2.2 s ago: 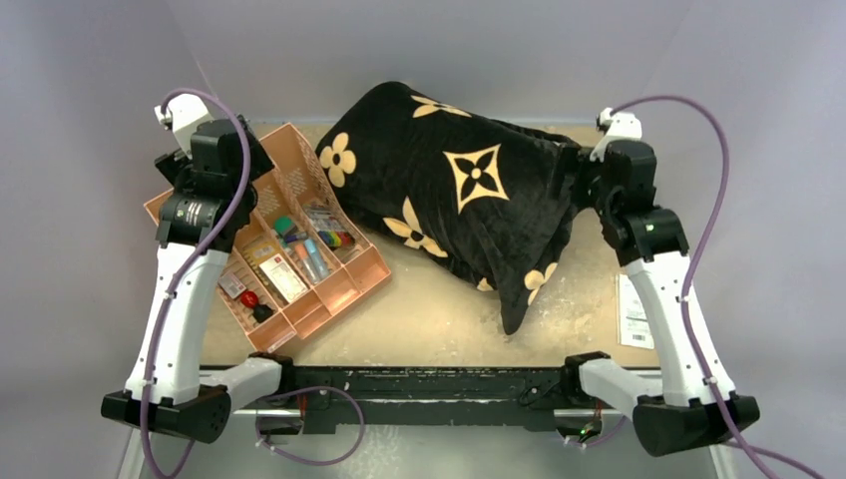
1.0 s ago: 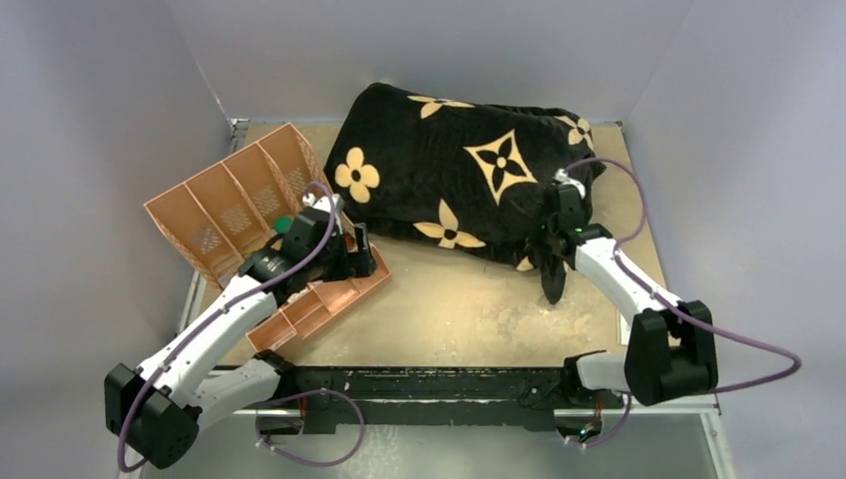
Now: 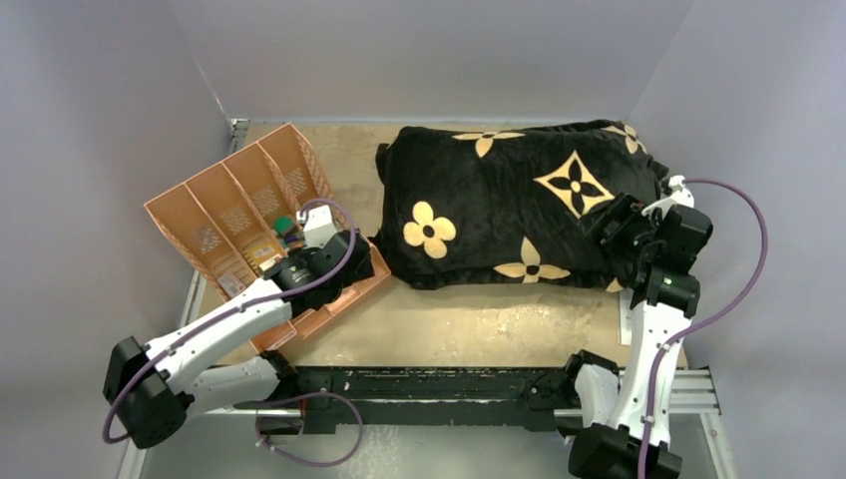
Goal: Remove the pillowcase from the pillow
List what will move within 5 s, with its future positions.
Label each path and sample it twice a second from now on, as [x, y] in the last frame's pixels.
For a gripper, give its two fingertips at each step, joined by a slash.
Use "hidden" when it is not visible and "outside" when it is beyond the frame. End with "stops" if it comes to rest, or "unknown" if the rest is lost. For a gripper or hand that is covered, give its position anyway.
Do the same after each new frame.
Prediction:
orange desk organizer: [267, 234] [264, 223] [262, 212] [259, 200] [257, 189] [254, 178] [252, 166] [249, 155] [247, 146] stops
robot's left gripper: [322, 274]/[362, 262] [280, 238]/[317, 217] [253, 232]/[287, 204] [242, 213]/[277, 191] [265, 118]/[304, 110] [267, 140]/[306, 131] [342, 188]/[375, 184] [311, 185]/[343, 176] [304, 173]/[336, 165] [395, 149]/[427, 148] [420, 203]/[422, 203]
robot's right gripper: [583, 217]/[609, 232] [575, 210]/[603, 220] [573, 214]/[600, 224] [572, 213]/[599, 224] [572, 212]/[598, 224] [570, 213]/[596, 224] [570, 213]/[596, 224] [569, 214]/[595, 225] [568, 213]/[594, 225] [526, 205]/[553, 209] [497, 217]/[527, 219]

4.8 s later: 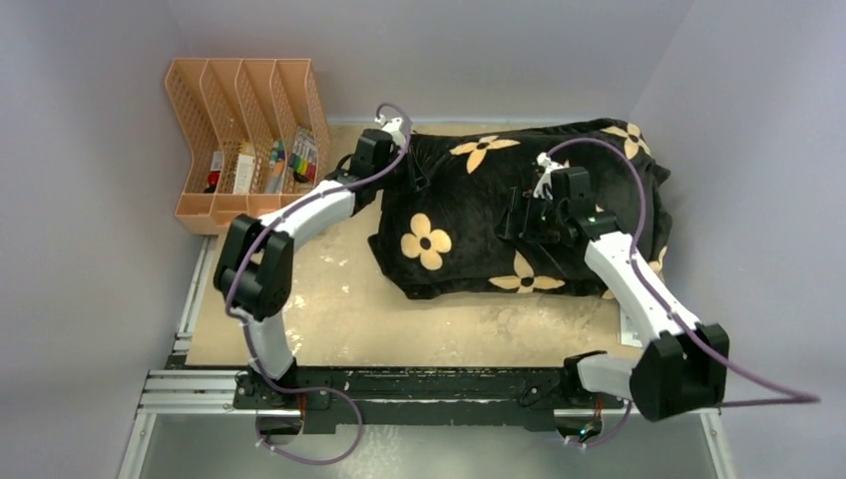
black flower-patterned pillowcase: [517, 212] [512, 223] [502, 228] [495, 229] [492, 227] [469, 201] [463, 197] [486, 221] [501, 260] [491, 266] [473, 258]
robot's left gripper: [429, 187]/[430, 187] [408, 235]/[410, 235] [354, 213]/[390, 212] [398, 201]/[421, 205] [410, 205]/[411, 206] [416, 128]/[418, 128] [429, 195]/[430, 196] [452, 248]/[453, 249] [472, 318]/[480, 329] [428, 258]/[461, 285] [342, 220]/[379, 219]
robot's right gripper: [495, 230]/[521, 232] [473, 202]/[502, 201] [484, 226]/[485, 226] [489, 239]/[490, 239] [478, 234]/[486, 237] [446, 186]/[453, 188] [461, 224]/[485, 228] [519, 225]/[552, 235] [523, 207]/[561, 217] [492, 265]/[506, 271] [455, 228]/[479, 228]

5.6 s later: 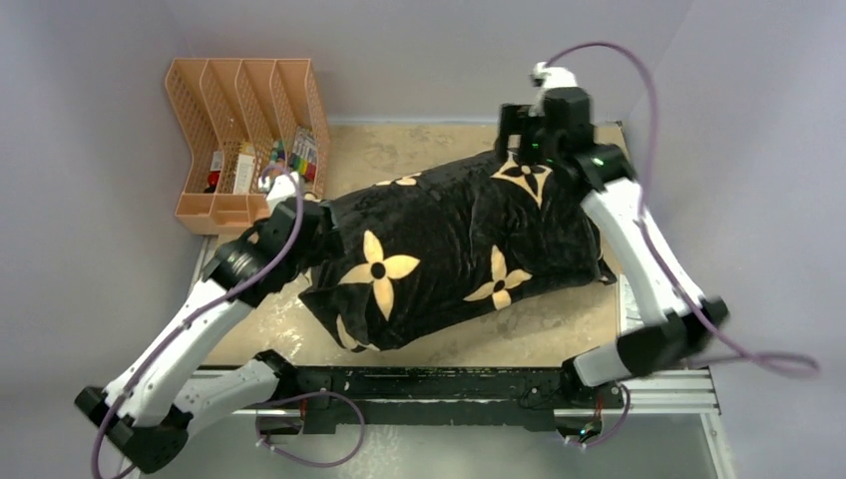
black flower-patterned pillowcase: [453, 250] [460, 251] [483, 234] [471, 236] [467, 238] [451, 226] [454, 220] [458, 220] [463, 220] [467, 220] [472, 220]
robot's left gripper: [300, 249]/[340, 239] [384, 259]/[385, 259] [411, 114]/[419, 115] [356, 142]/[394, 141] [371, 251]/[400, 246] [422, 175]/[447, 174] [415, 153]/[447, 153] [302, 190]/[342, 176] [276, 242]/[313, 222] [326, 237]/[362, 227] [385, 246]/[395, 244]
robot's right gripper: [494, 147]/[533, 145] [511, 202]/[511, 202] [516, 204]/[516, 204] [512, 165]/[549, 170] [499, 205]/[514, 209] [480, 229]/[489, 231] [470, 223]/[494, 222] [396, 243]/[417, 224] [388, 237]/[388, 237] [416, 218]/[416, 218] [427, 232]/[427, 232]

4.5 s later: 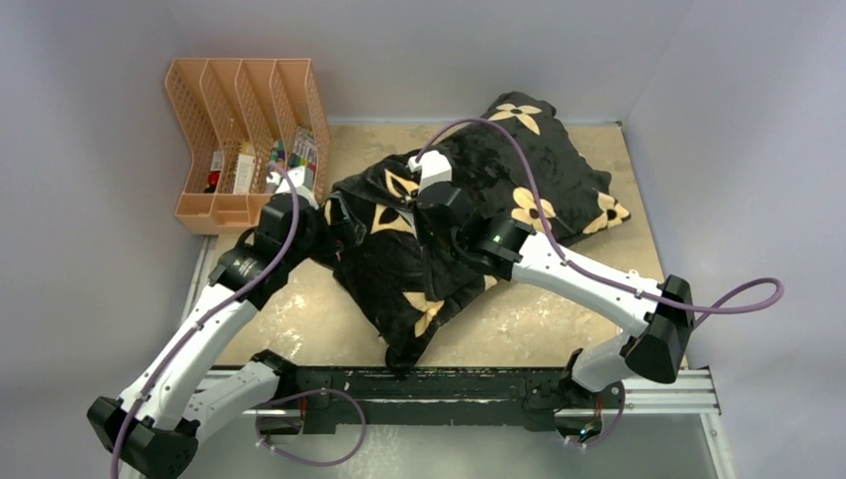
robot's left gripper: [328, 237]/[363, 227] [386, 246]/[395, 244] [366, 260]/[367, 259] [347, 231]/[382, 222] [365, 226]/[379, 224] [328, 247]/[331, 246] [345, 211]/[380, 201] [356, 224]/[358, 223] [354, 237]/[356, 236] stops
robot's right gripper: [416, 218]/[416, 218] [428, 232]/[428, 232] [488, 212]/[488, 212] [474, 224]/[474, 224] [477, 229]/[477, 229] [490, 228]/[490, 228] [482, 229]/[482, 229] [486, 228]/[486, 228] [447, 225]/[457, 220] [375, 197]/[393, 182] [370, 211]/[387, 193]

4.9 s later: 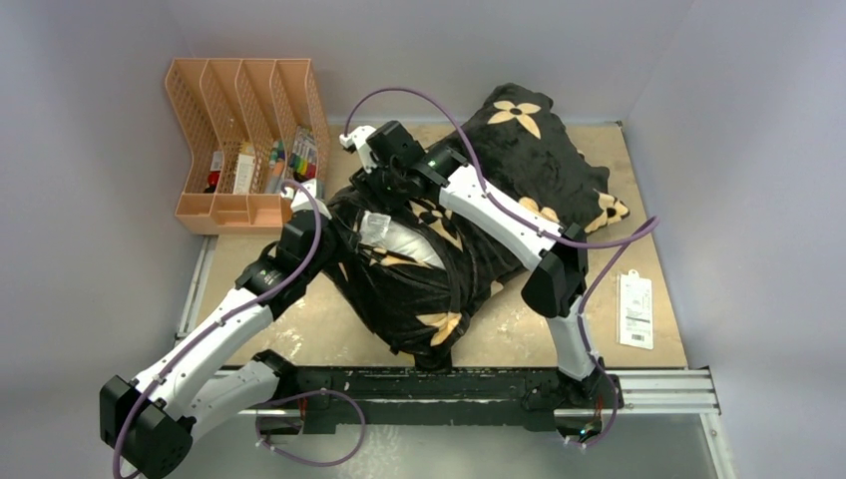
black flower-patterned pillowcase: [472, 221] [472, 221] [473, 222] [476, 225] [478, 228] [478, 229] [478, 230] [479, 232] [481, 237] stops
white pillow: [463, 222] [463, 222] [463, 223] [468, 227] [471, 231] [472, 232] [472, 233] stops
robot's left gripper: [358, 236]/[360, 236] [357, 236]/[358, 235] [350, 238]/[351, 238] [332, 240]/[362, 233] [355, 207]/[392, 212] [355, 215]/[373, 218] [348, 203]/[382, 206] [365, 219]/[366, 219] [352, 220]/[354, 219] [361, 210]/[362, 209] [366, 213]/[367, 212]
robot's right gripper: [372, 210]/[388, 195] [378, 202]/[381, 198] [444, 160]/[444, 160] [452, 188]/[452, 188] [458, 199]/[458, 199] [458, 199]/[458, 199] [455, 198]/[455, 198] [457, 194]/[457, 194] [451, 193]/[451, 193] [425, 171]/[439, 164] [374, 220]/[391, 202]

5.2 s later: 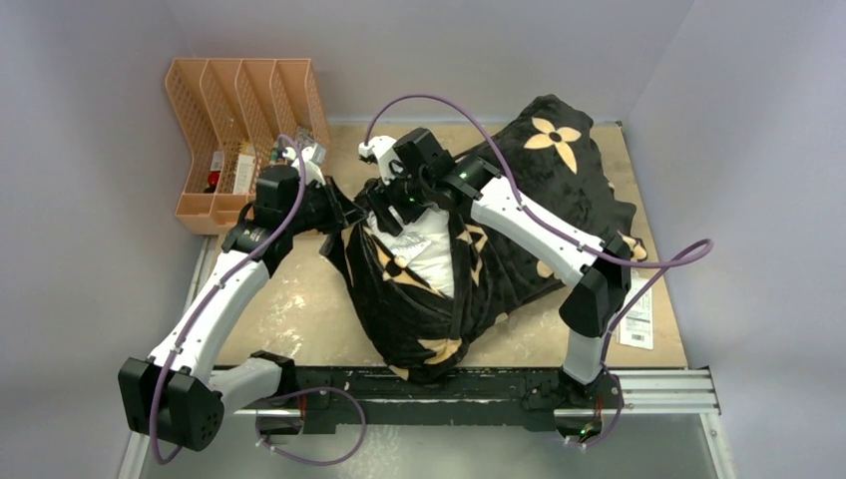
black flower-patterned pillowcase: [481, 239] [482, 240] [496, 234] [517, 222] [518, 223] [519, 225] [500, 232] [489, 227] [473, 219] [476, 218] [481, 218]
white pillow: [473, 239] [474, 240] [488, 234] [509, 222] [508, 222] [506, 222] [486, 228] [476, 222] [461, 214] stops
robot's left gripper: [366, 213]/[367, 213] [364, 217]/[365, 216] [334, 231]/[335, 230] [336, 223]/[364, 214] [397, 206]/[421, 203] [384, 209]/[386, 209] [359, 218]/[360, 218] [352, 224]/[353, 223] [320, 230]/[344, 218] [328, 250]/[354, 242] [390, 268]/[419, 263]
robot's right gripper: [381, 227]/[399, 207] [394, 232]/[394, 232] [416, 191]/[416, 191] [436, 188]/[436, 188] [430, 189]/[430, 189] [428, 190]/[428, 190] [412, 199]/[412, 199] [426, 195]/[426, 195] [405, 217]/[425, 202] [435, 255]/[453, 247] [459, 240]/[459, 240]

